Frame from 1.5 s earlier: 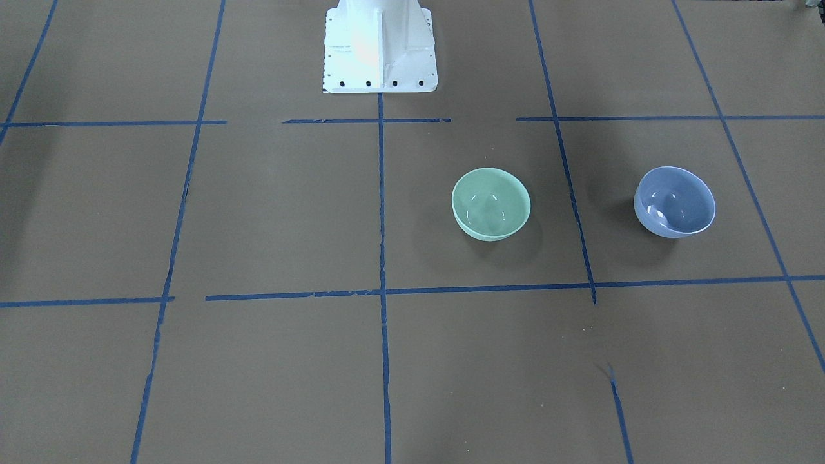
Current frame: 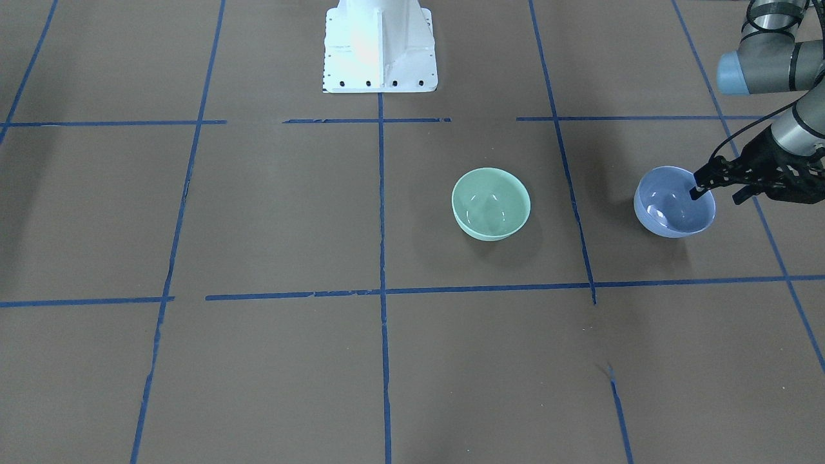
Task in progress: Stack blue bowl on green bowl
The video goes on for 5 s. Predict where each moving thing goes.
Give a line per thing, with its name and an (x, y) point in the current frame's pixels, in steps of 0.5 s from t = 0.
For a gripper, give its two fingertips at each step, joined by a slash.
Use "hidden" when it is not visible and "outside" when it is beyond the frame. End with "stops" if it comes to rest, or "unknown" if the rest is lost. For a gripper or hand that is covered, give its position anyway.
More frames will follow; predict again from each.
blue bowl: (674, 202) (674, 202) (672, 201) (670, 200) (690, 182) (684, 168) (618, 164) (553, 160) (528, 171) (512, 185) (496, 198)
robot's left gripper: (731, 201)/(691, 196) (729, 204)/(690, 200) (717, 204)/(682, 200) (698, 204)/(694, 203) (711, 187)/(709, 187) (758, 165)/(756, 165) (704, 150)/(701, 150) (587, 155)/(585, 155) (541, 175)/(540, 175) (530, 176)/(528, 177) (535, 177)/(521, 178)

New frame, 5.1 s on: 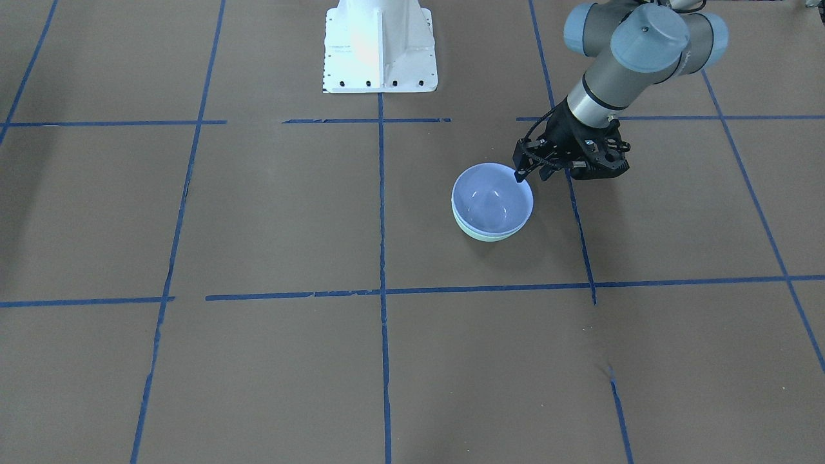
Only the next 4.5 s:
robot's left gripper: (538, 177)/(519, 178) (555, 169)/(514, 169) (639, 189)/(589, 181) (803, 189)/(743, 178) outside outside outside stops

